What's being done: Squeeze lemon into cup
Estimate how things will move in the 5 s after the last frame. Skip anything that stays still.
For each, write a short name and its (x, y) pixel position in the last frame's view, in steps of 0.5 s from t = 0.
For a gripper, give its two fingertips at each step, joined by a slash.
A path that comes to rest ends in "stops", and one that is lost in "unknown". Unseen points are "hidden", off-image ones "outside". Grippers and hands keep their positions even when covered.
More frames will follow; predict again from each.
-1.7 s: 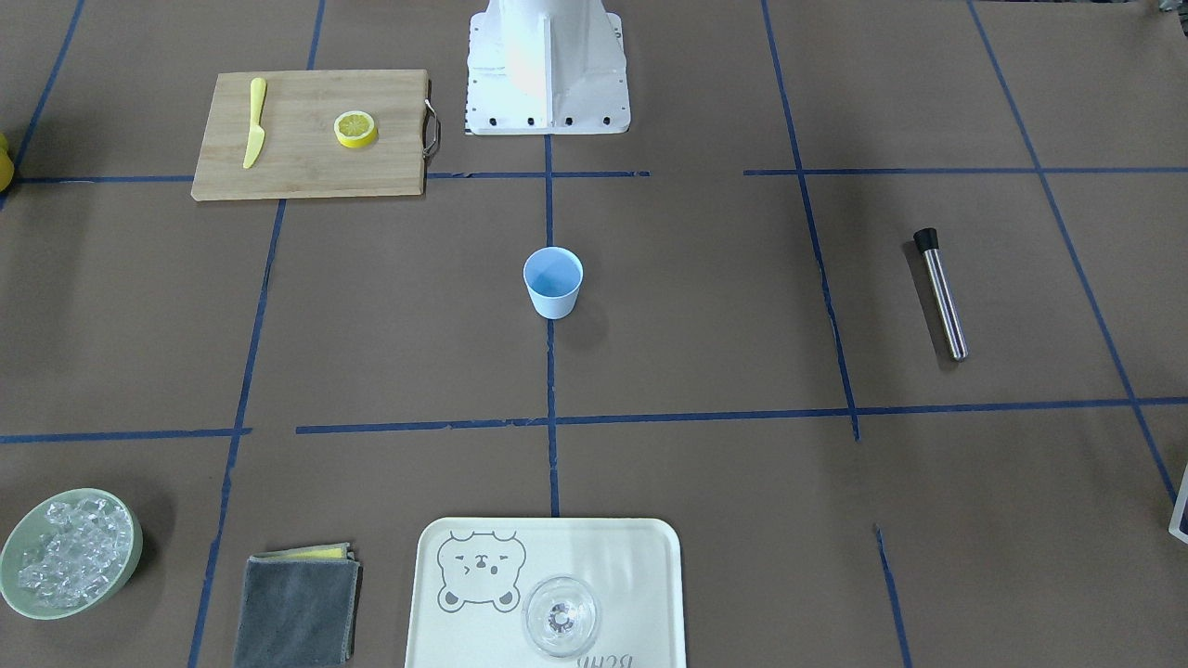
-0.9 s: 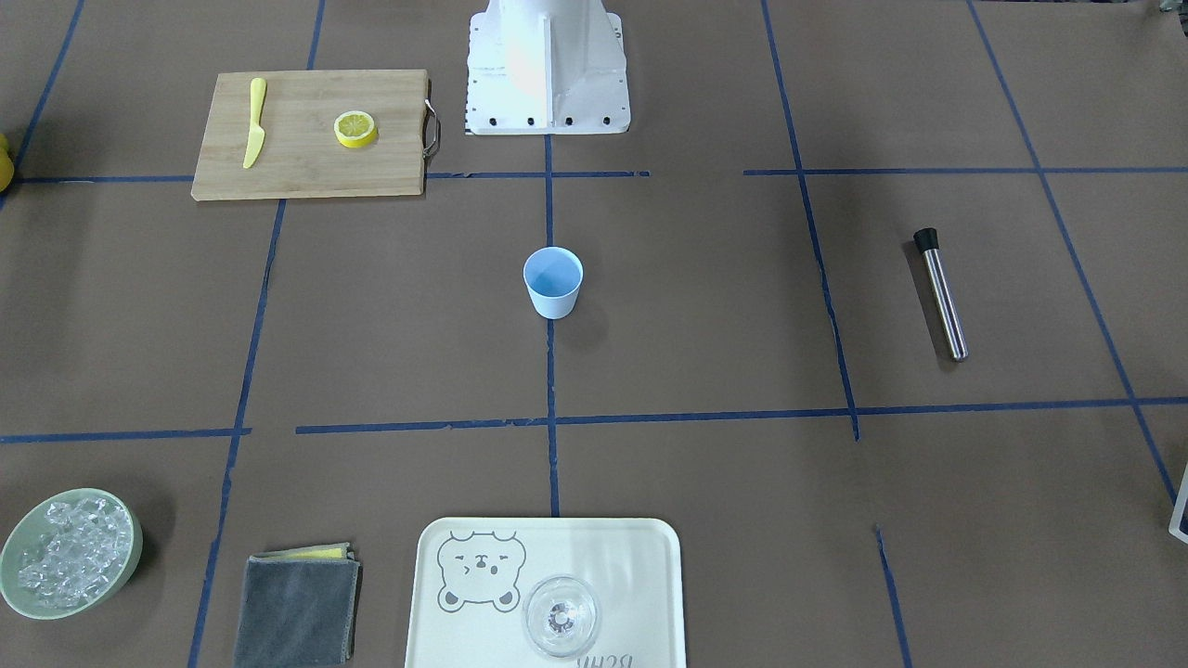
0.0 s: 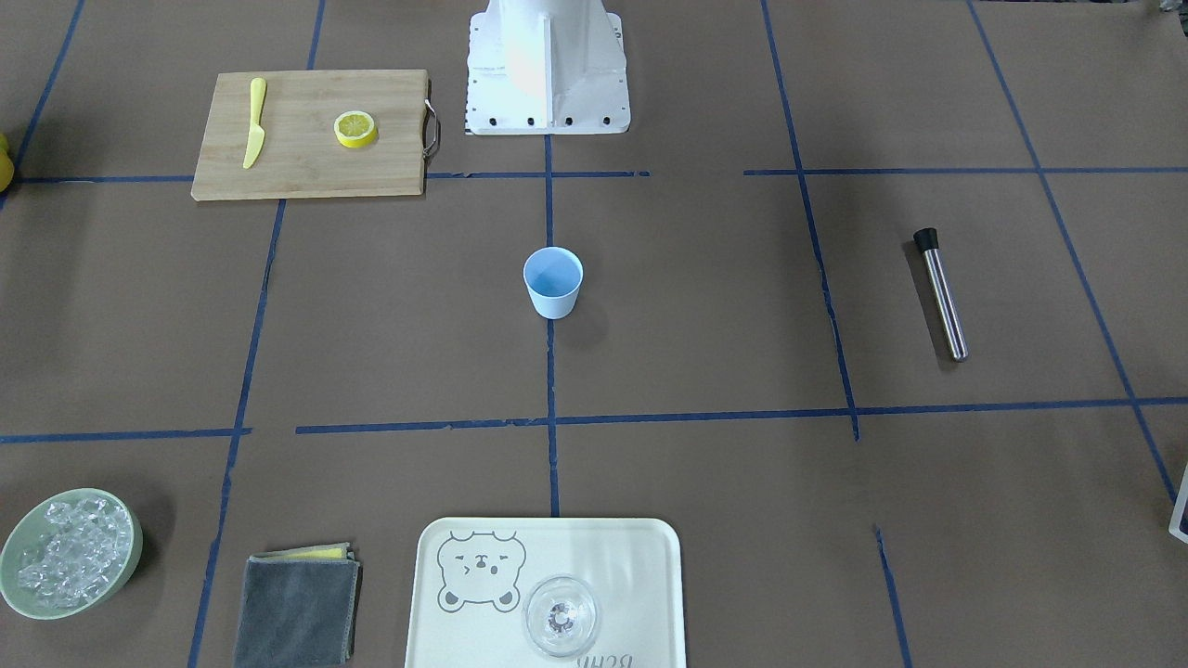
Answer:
robot's left gripper: outside outside outside outside outside/(1170, 238) stops
robot's right gripper: outside outside outside (87, 232)/(18, 253) (263, 176)/(201, 189) (341, 134)/(284, 141) (361, 111)/(307, 116) (367, 113)/(313, 116) (376, 116)/(322, 119) (375, 120)/(321, 122) (387, 126)/(333, 128)

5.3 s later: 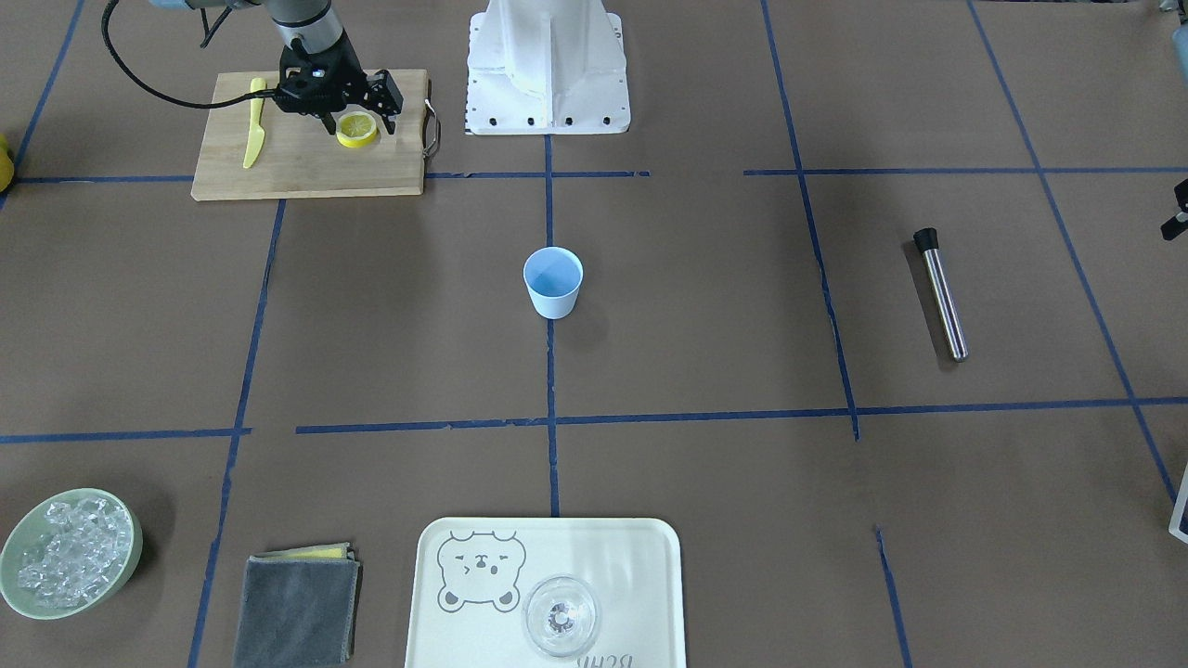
lemon slice: (354, 126) (354, 126) (353, 125) (351, 124) (349, 122) (363, 128) (376, 133) (401, 144) (490, 194) (522, 219) (530, 234)
robot's left gripper: outside/(1167, 236) outside/(1166, 234) outside/(1166, 233) outside/(1166, 231) outside/(1166, 227) outside/(1165, 222) outside/(1165, 222) outside/(1164, 219) outside/(1164, 219) outside/(1163, 215) outside/(1161, 209)
robot's right gripper: (389, 131)/(335, 131) (381, 135)/(329, 135) (376, 138)/(334, 137) (374, 138)/(335, 138) (372, 135)/(339, 134) (357, 124)/(332, 124) (363, 129)/(338, 129) (426, 158)/(400, 158) (515, 206)/(486, 204) (560, 245)/(530, 242) (557, 258)/(526, 253)

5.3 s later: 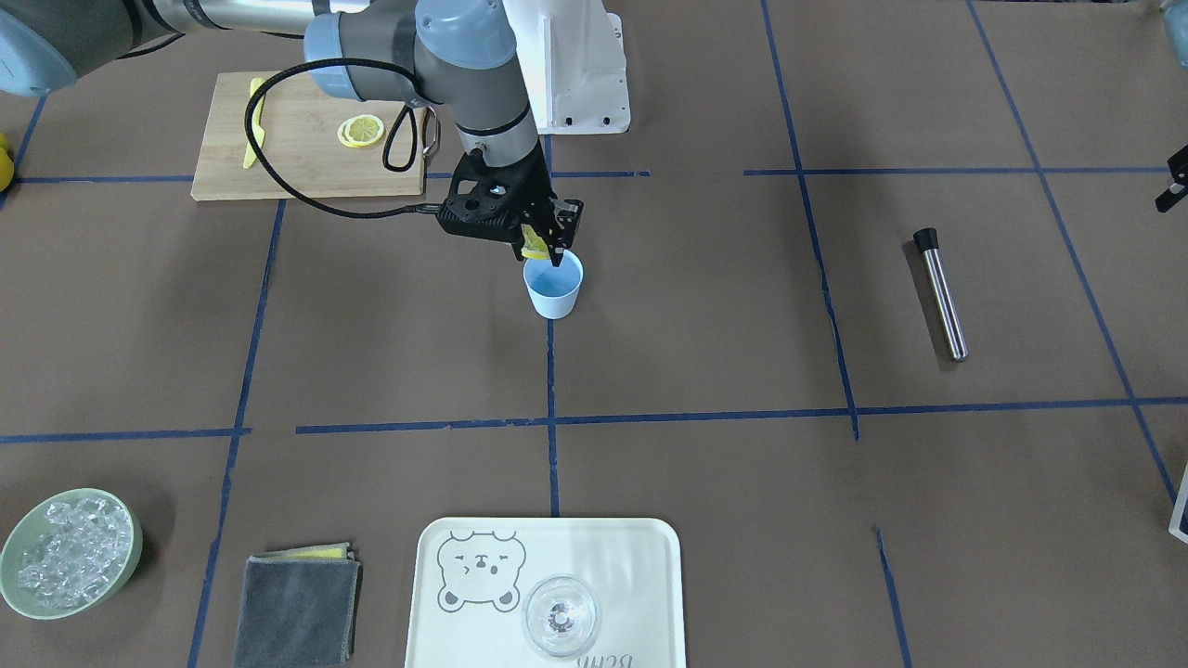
lemon slice: (535, 243) (541, 258) (548, 273) (553, 286) stops
steel muddler with black tip: (941, 293) (941, 293) (941, 293) (941, 293) (941, 293) (941, 293) (941, 293) (942, 293) (942, 293) (940, 292) (919, 280)
robot's left gripper: outside/(1162, 209) outside/(1162, 206) outside/(1162, 205) outside/(1162, 205) outside/(1147, 222) (1121, 266)/(1060, 257) (1049, 291)/(991, 282) (995, 317)/(942, 314) (982, 332)/(929, 330) (961, 336)/(940, 335) (938, 329)/(920, 326)
robot's right gripper: (555, 261)/(524, 256) (559, 264)/(528, 258) (563, 265)/(527, 259) (573, 262)/(518, 253) (560, 248)/(502, 240) (463, 233)/(399, 229) (402, 235)/(335, 234) (380, 241)/(313, 243) stops

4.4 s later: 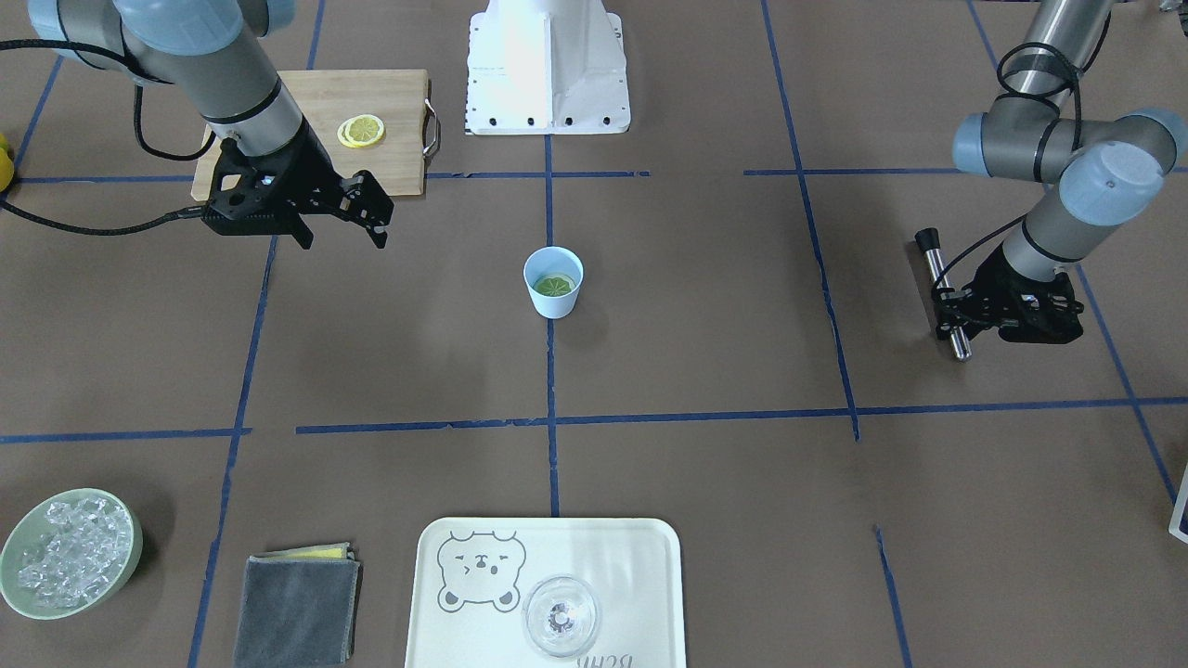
steel muddler with black tip: (943, 293) (922, 282) (842, 263) (717, 238) (619, 221) (588, 221) (571, 227) (564, 237) (557, 248) (555, 254) (555, 258)
robot's left gripper: (966, 336)/(937, 335) (944, 331)/(925, 329) (875, 303)/(855, 295) (703, 265)/(682, 253) (616, 231)/(592, 216) (578, 234)/(553, 218) (588, 222)/(562, 212) (560, 236)/(534, 228) (563, 251)/(538, 245) (562, 262)/(539, 257) (563, 270)/(540, 265)
robot's right gripper: (381, 243)/(313, 244) (381, 241)/(313, 242) (370, 238)/(303, 239) (333, 250)/(265, 250) (295, 261)/(226, 259) (274, 264)/(204, 261) stops

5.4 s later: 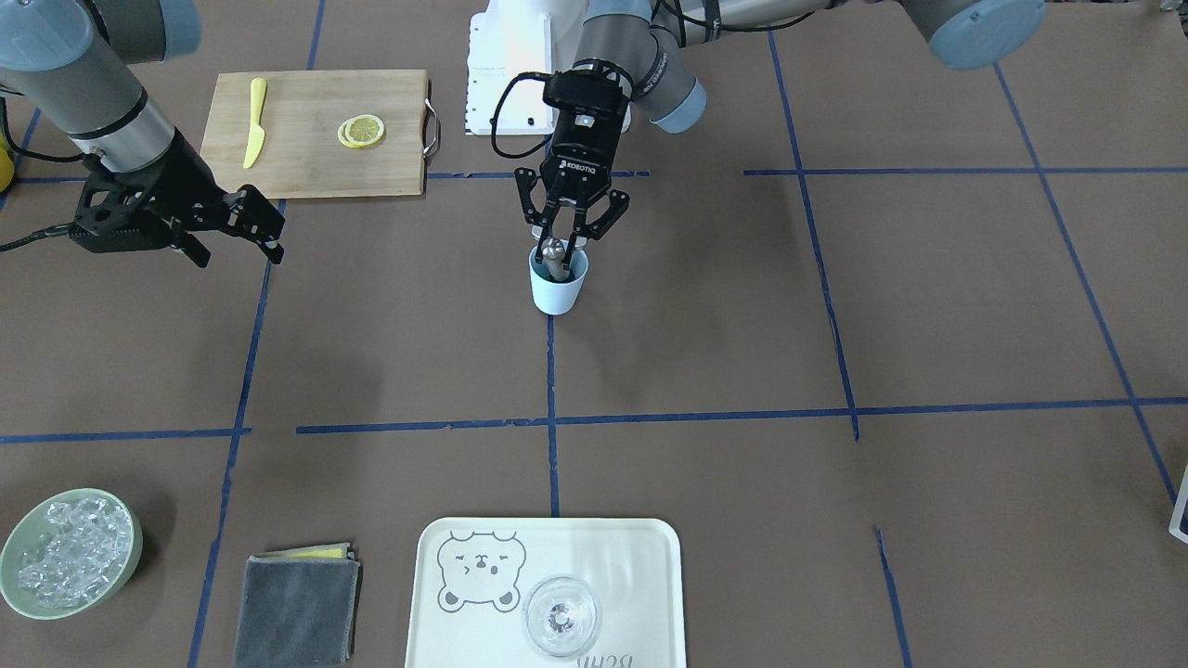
steel muddler with black tip: (555, 262) (545, 230) (559, 215) (632, 240) (705, 266) (813, 271) (936, 269) (941, 281) (946, 292) stops
robot's left gripper: (562, 270)/(540, 265) (554, 256)/(530, 250) (544, 198)/(517, 189) (583, 239)/(557, 229) (680, 279)/(657, 267) (841, 320)/(819, 310) (945, 317)/(924, 312) (958, 333)/(939, 334) (964, 345)/(945, 345) stops

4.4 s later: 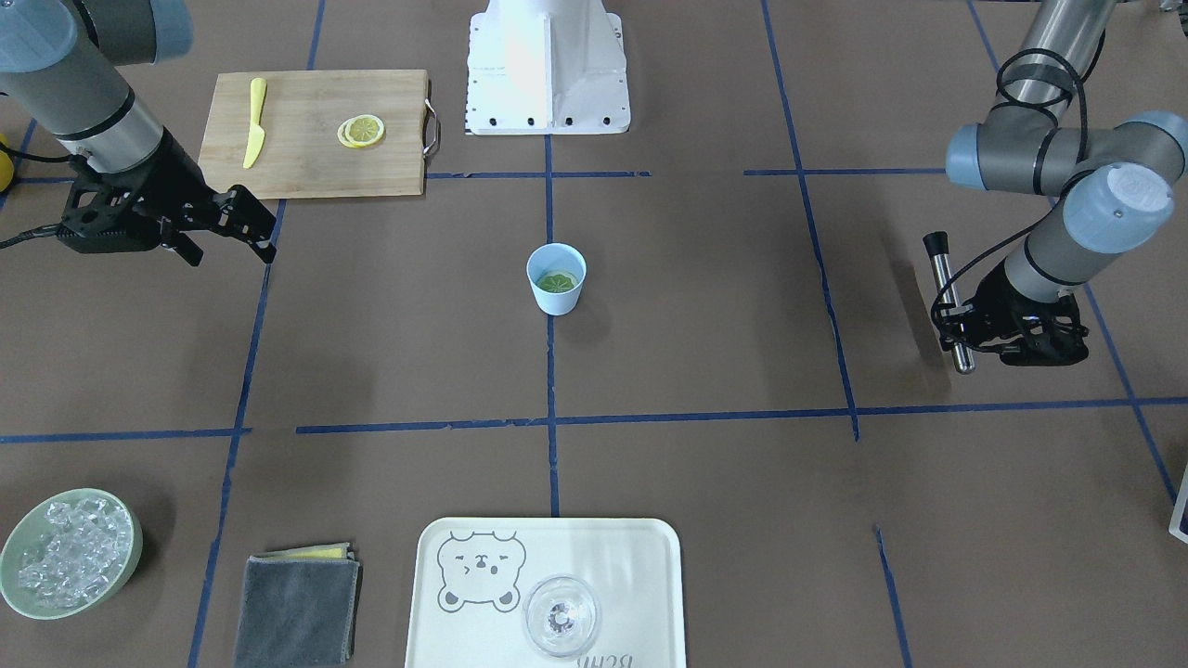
robot's left gripper: (963, 346)/(944, 345) (959, 345)/(940, 345) (954, 344)/(936, 344) (955, 344)/(935, 344) (965, 343)/(926, 342) (1043, 348)/(994, 343) outside/(1166, 307) outside outside outside outside
robot's right gripper: (270, 258)/(203, 261) (271, 258)/(203, 261) (272, 257)/(204, 260) (273, 256)/(206, 260) (274, 254)/(207, 258) (213, 258)/(144, 261) (51, 261)/outside outside outside stops

